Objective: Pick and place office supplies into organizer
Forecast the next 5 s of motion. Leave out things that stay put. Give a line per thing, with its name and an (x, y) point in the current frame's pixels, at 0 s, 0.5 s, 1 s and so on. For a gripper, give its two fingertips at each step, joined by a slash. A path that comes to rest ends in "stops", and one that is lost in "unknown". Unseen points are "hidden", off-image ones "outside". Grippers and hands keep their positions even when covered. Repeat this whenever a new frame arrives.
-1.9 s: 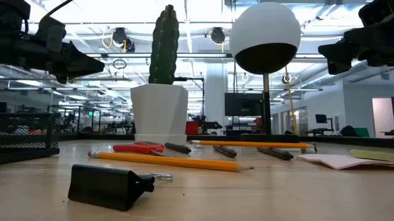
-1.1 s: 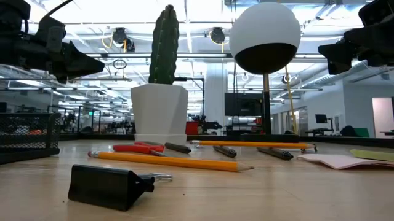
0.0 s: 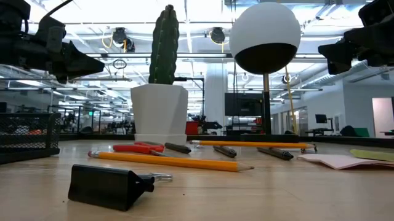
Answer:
robot's left gripper: (106, 70)/(107, 67) (106, 70)/(107, 67) (106, 70)/(107, 67) (106, 70)/(107, 67) (106, 64)/(107, 60) (105, 46)/(104, 39) (100, 33)/(94, 24) (101, 26)/(94, 16) (106, 42)/(100, 33) (109, 45)/(105, 36) (110, 43)/(105, 34)
robot's right gripper: (346, 44)/(323, 55) (346, 44)/(323, 55) (346, 44)/(323, 55) (346, 44)/(323, 55) (342, 21)/(320, 39) outside/(314, 14) outside/(313, 7) (289, 3)/(283, 22) (241, 40)/(241, 54) (254, 85)/(255, 90) (271, 106)/(272, 108)

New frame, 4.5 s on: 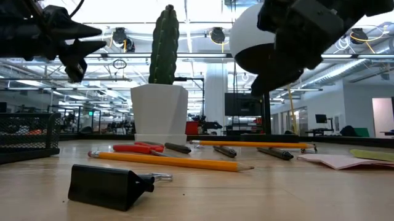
yellow pencil: (251, 144) (251, 144) (251, 144) (248, 143) (240, 139) (232, 135) (211, 111) (175, 60) (166, 35) (166, 30) (165, 24)
robot's left gripper: (109, 45)/(105, 36) (110, 43)/(105, 34) (111, 43)/(106, 34) (111, 44)/(106, 35) (111, 45)/(106, 36) (111, 45)/(106, 36) (111, 45)/(106, 36) (108, 36)/(101, 29) (125, 15)/(119, 7) (140, 21)/(134, 11) (145, 24)/(135, 4)
robot's right gripper: (254, 85)/(255, 90) (271, 106)/(272, 108) (255, 135)/(256, 132) (243, 144)/(245, 139) (248, 145)/(249, 142) (244, 143)/(244, 142) (204, 112)/(205, 112) (172, 60)/(173, 61) (163, 35)/(164, 37) (162, 24)/(162, 26) (161, 19)/(162, 21)

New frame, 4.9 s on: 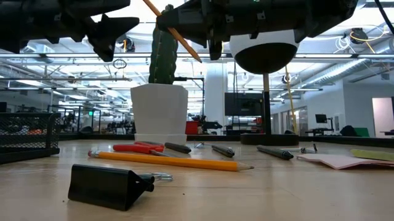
yellow pencil: (165, 24) (163, 25) (161, 24) (159, 21) (157, 18) (147, 10) (133, 0) hidden hidden hidden hidden
robot's left gripper: (144, 25)/(135, 9) (145, 16)/outside (153, 13)/outside (152, 6)/outside (151, 3)/outside outside outside outside outside outside outside
robot's right gripper: (161, 20)/(162, 22) (162, 25)/(162, 26) (161, 25)/(161, 27) (161, 31)/(162, 32) (160, 24)/(162, 30) outside (233, 3)/(230, 18) (247, 18)/(243, 32) stops

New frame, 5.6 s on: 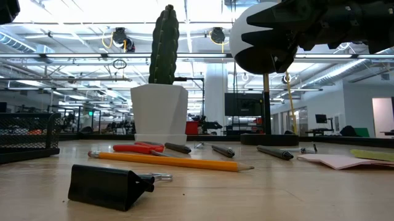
black pen: (275, 153) (275, 153) (275, 153) (275, 153) (275, 153) (275, 153) (275, 153) (271, 152) (259, 149) (246, 130) (205, 84)
black pen: (223, 151) (223, 151) (223, 151) (223, 151) (223, 151) (223, 151) (223, 151) (217, 151) (196, 151) (199, 151) (199, 151)
pink sticky notes: (345, 161) (345, 161) (345, 161) (345, 161) (345, 161) (345, 161) (345, 161) (347, 161) (353, 160) stops
yellow sticky notes: (374, 155) (374, 155) (374, 155) (374, 155) (374, 155) (374, 155) (374, 155) (376, 155) (383, 155) stops
robot's left gripper: outside outside (85, 4)/outside (119, 19)/(118, 16) (124, 25)/(123, 22) (124, 25)/(123, 22) (124, 25)/(123, 21) (123, 25)/(122, 21) (123, 25)/(122, 21) (121, 22)/(118, 13) (127, 4)/outside
robot's right gripper: (247, 18)/(243, 32) (247, 18)/(243, 32) (249, 36)/(246, 49) (254, 79)/(257, 87) (258, 106)/(265, 111) (266, 130)/(275, 129) (271, 147)/(280, 144) (277, 151)/(280, 150) (276, 150)/(276, 150) (255, 127)/(255, 126) (206, 74)/(207, 75)

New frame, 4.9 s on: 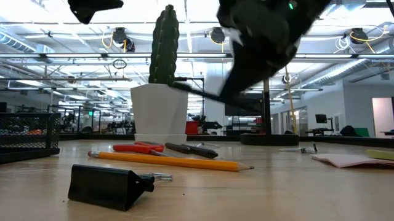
black pen: (217, 98) (161, 63) (121, 153) (116, 153) (116, 153) (116, 153) (96, 153) (122, 113) (158, 62) (195, 11) hidden
yellow pencil: (171, 161) (167, 162) (154, 164) stops
red-handled scissors: (147, 150) (147, 150) (147, 150) (147, 150) (147, 150) (147, 150) (147, 150) (150, 150) (153, 150) stops
black mesh organizer: (29, 137) (29, 137) (29, 137) (29, 137) (29, 137) (29, 137) (18, 136) stops
robot's left gripper: (127, 7)/outside (127, 1)/outside (124, 17)/outside (126, 13)/outside (126, 12)/outside (126, 12)/outside (126, 13)/outside (125, 14)/outside outside outside (132, 7)/outside
robot's right gripper: (221, 91)/(221, 91) (177, 32)/(177, 32) (175, 27)/(175, 27) (138, 83)/(146, 90) (129, 144)/(139, 141) (139, 166)/(145, 162) (152, 187)/(153, 186) (152, 138)/(153, 137) (192, 76)/(193, 76) (204, 9)/(205, 10) outside/(191, 1)

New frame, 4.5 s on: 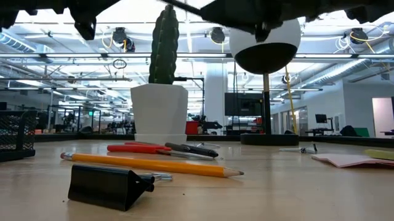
robot's left gripper: outside (132, 7)/outside outside outside outside outside outside outside outside outside outside
robot's right gripper: (204, 9)/(205, 10) outside/(191, 1) outside outside outside/(190, 1) outside outside outside outside outside outside

